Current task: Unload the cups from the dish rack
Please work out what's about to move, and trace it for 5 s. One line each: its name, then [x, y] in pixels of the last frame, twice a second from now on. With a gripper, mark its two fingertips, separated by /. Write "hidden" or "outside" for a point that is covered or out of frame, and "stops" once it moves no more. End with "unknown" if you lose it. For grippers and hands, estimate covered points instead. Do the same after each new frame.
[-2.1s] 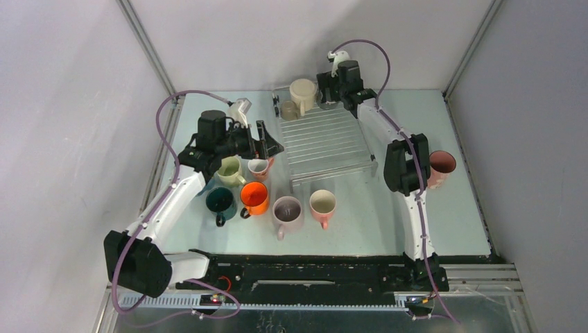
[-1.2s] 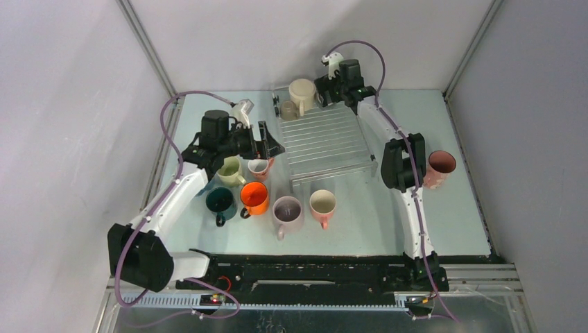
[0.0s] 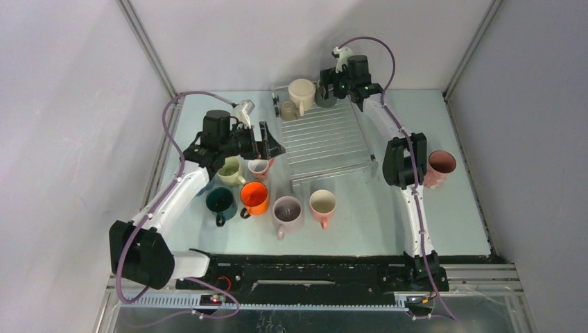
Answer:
robot's right gripper: [320, 90]/[339, 84] [323, 91]/[341, 82] [320, 92]/[336, 81] [319, 93]/[334, 82] [319, 92]/[333, 82] [322, 93]/[337, 84] [326, 98]/[342, 91] stops

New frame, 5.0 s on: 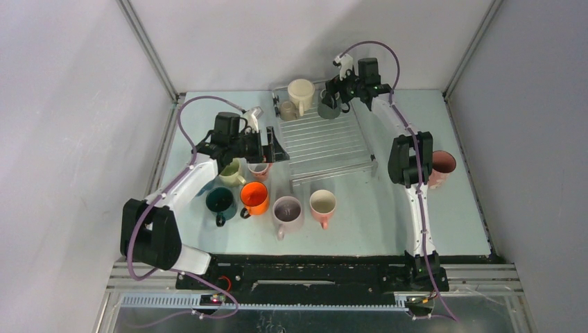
dark grey mug: [330, 104] [329, 103] [329, 103] [332, 107] [330, 108] [326, 109] [314, 119] [309, 122] [309, 123] [311, 123] [312, 131]
robot's left gripper: [270, 158]/[288, 157] [271, 159]/[289, 158] [271, 159]/[289, 158] [271, 157]/[289, 156] [276, 145]/[291, 141] [290, 134]/[299, 125] [299, 131]/[301, 119] [302, 117]/[300, 111] [304, 112]/[304, 111] [307, 114]/[307, 114] [310, 126]/[310, 126]
robot's right gripper: [324, 101]/[339, 90] [323, 102]/[338, 91] [321, 100]/[335, 91] [325, 103]/[341, 97] [324, 97]/[342, 95] [320, 100]/[336, 104] [308, 106]/[322, 114] [305, 105]/[315, 116] [308, 105]/[314, 117] [319, 107]/[328, 119] [342, 106]/[354, 118]

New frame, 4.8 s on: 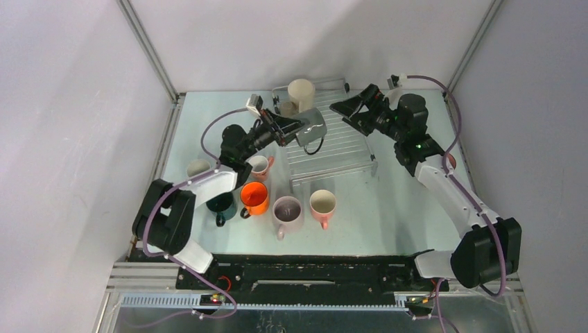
dark grey mug: [311, 127] [314, 141] [341, 163] [364, 184] [361, 201] [353, 202] [348, 202] stops
robot's left gripper: [309, 121]/[309, 121] [323, 140]/[323, 140] [351, 169]/[351, 169] [371, 194]/[371, 194] [366, 214]/[366, 214] [356, 214]/[356, 214] [348, 216]/[348, 216] [347, 209]/[350, 220] [349, 192]/[359, 216] [330, 174]/[346, 195] [277, 156]/[299, 166]
robot's right gripper: [332, 105]/[344, 117] [354, 103]/[372, 115] [387, 92]/[410, 105] [416, 91]/[441, 106] [418, 92]/[442, 108] [413, 95]/[437, 110] [408, 97]/[433, 112] [404, 97]/[428, 112] [404, 97]/[428, 112] [395, 94]/[419, 107] [349, 96]/[374, 104]

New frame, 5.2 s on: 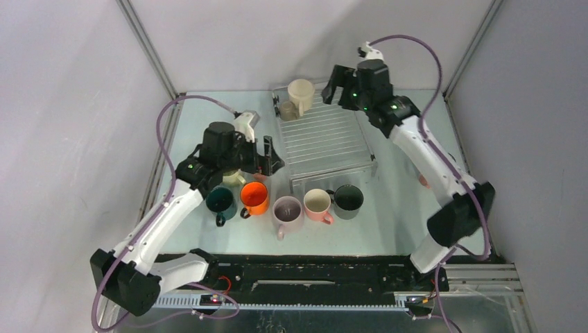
cream mug: [301, 95] [301, 95] [301, 95] [301, 95] [301, 95] [302, 95] [305, 97] [312, 104] [319, 113] [319, 121] [318, 123]
robot's left gripper: [261, 158]/[283, 163] [244, 156]/[266, 157] [244, 157]/[267, 157] [246, 157]/[268, 157] [246, 157]/[268, 157] [247, 156]/[268, 156] [247, 156]/[268, 156] [251, 154]/[271, 153] [263, 148]/[279, 141] [278, 136]/[288, 124] [282, 142]/[294, 130]
robot's right gripper: [324, 93]/[349, 98] [296, 89]/[317, 90] [294, 99]/[309, 98] [297, 103]/[307, 102] [300, 104]/[305, 104] [301, 104]/[305, 104] [306, 105]/[309, 105] [313, 107]/[317, 106] [323, 107]/[327, 107] stops

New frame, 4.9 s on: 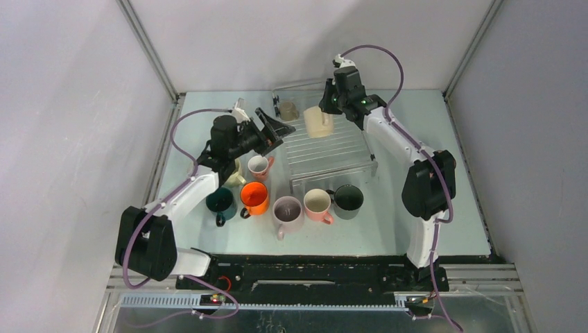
robot's left gripper: [283, 141]/[294, 129] [281, 147]/[294, 135] [280, 148]/[294, 137] [280, 148]/[294, 137] [282, 149]/[298, 140] [281, 135]/[305, 136] [283, 129]/[309, 135] [286, 129]/[310, 135] [287, 127]/[309, 132] [287, 122]/[309, 127] [287, 118]/[304, 122]
robot's right gripper: [322, 104]/[325, 105] [323, 114]/[327, 114] [321, 115]/[330, 115] [322, 116]/[329, 116] [327, 115]/[331, 116] [328, 113]/[332, 114] [330, 103]/[333, 104] [325, 102]/[329, 104] [324, 102]/[328, 104] [322, 106]/[325, 108] [317, 108]/[319, 110]

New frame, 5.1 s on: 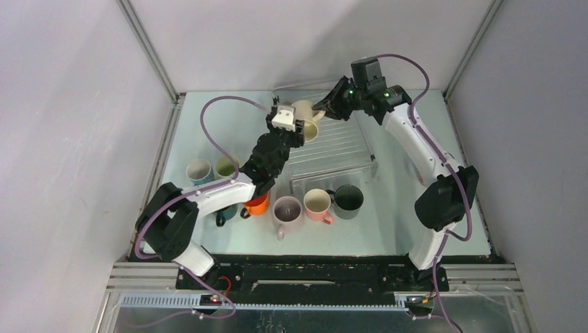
cream mug: [306, 121] [304, 124] [299, 131] [270, 118] [247, 110] [249, 124] [249, 136] [247, 141] stops
robot's left gripper: [287, 117]/[302, 120] [291, 120]/[291, 120] [284, 128]/[284, 128] [254, 121]/[254, 121] [235, 115]/[235, 115] [238, 130]/[238, 130] [238, 139]/[238, 139] [237, 147]/[237, 147] [234, 148]/[238, 147] [227, 144]/[246, 140] [219, 116]/[243, 108]
robot's right gripper: [315, 109]/[318, 112] [314, 111]/[316, 114] [307, 92]/[323, 107] [318, 99]/[337, 111] [324, 113]/[345, 121] [327, 125]/[349, 130] [324, 130]/[346, 134] [322, 132]/[345, 137] [319, 135]/[342, 139] [317, 137]/[340, 140] [311, 132]/[333, 127]

